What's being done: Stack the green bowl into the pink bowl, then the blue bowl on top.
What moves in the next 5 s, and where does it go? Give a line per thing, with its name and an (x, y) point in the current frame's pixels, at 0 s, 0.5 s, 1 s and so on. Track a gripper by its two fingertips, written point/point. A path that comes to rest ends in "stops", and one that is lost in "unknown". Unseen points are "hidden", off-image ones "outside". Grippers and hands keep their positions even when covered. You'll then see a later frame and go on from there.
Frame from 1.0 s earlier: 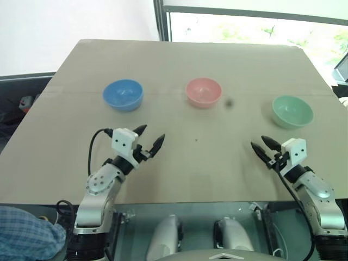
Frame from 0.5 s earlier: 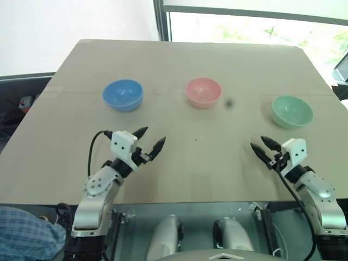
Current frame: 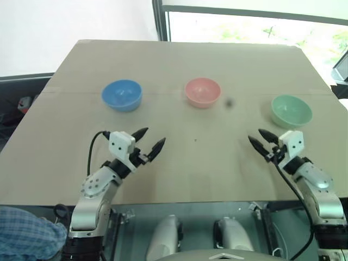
pink bowl: (203, 92) (200, 92) (200, 91) (197, 92) (198, 102) (200, 126) (199, 130) (202, 133) (201, 133) (199, 132) (203, 132)
green bowl: (291, 111) (289, 110) (288, 109) (287, 109) (287, 109) (287, 109) (290, 110) (291, 110) (290, 109) (285, 109) (220, 102)
blue bowl: (122, 95) (119, 96) (116, 96) (114, 96) (114, 97) (116, 96) (118, 96) (120, 95) (119, 95) (116, 96) (122, 95)
left gripper: (148, 128)/(166, 138) (140, 128)/(157, 138) (133, 138)/(150, 150) (133, 141)/(150, 154) (135, 140)/(152, 154) (140, 137)/(154, 152) (151, 133)/(163, 151) (174, 120)/(183, 141) (177, 118)/(187, 140) (169, 121)/(179, 140) (139, 126)/(150, 141)
right gripper: (258, 129)/(248, 135) (219, 105)/(212, 115) (204, 99)/(198, 108) (197, 101)/(192, 109) (198, 114)/(193, 122) (199, 137)/(199, 150) (215, 121)/(212, 147) (278, 105)/(270, 124) (287, 113)/(281, 125) (278, 115)/(272, 123) (220, 116)/(213, 124)

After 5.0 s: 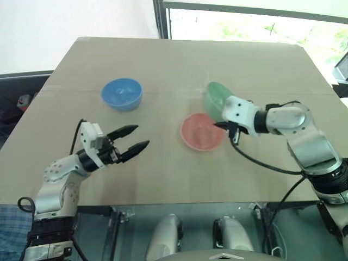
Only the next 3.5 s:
green bowl: (220, 102) (201, 129) (205, 130) stops
blue bowl: (122, 95) (122, 95) (122, 95) (122, 95) (122, 96) (130, 92) (173, 91) (208, 97)
left gripper: (139, 126)/(150, 141) (130, 128)/(140, 144) (128, 119)/(139, 134) (125, 108)/(137, 122) (126, 102)/(137, 113) (139, 100)/(147, 106) (173, 103)/(179, 110) (201, 112)/(205, 122)
right gripper: (220, 116)/(213, 124) (203, 122)/(200, 142) (229, 109)/(224, 132) (262, 96)/(254, 117) (282, 88)/(272, 109) (280, 88)/(269, 109) stops

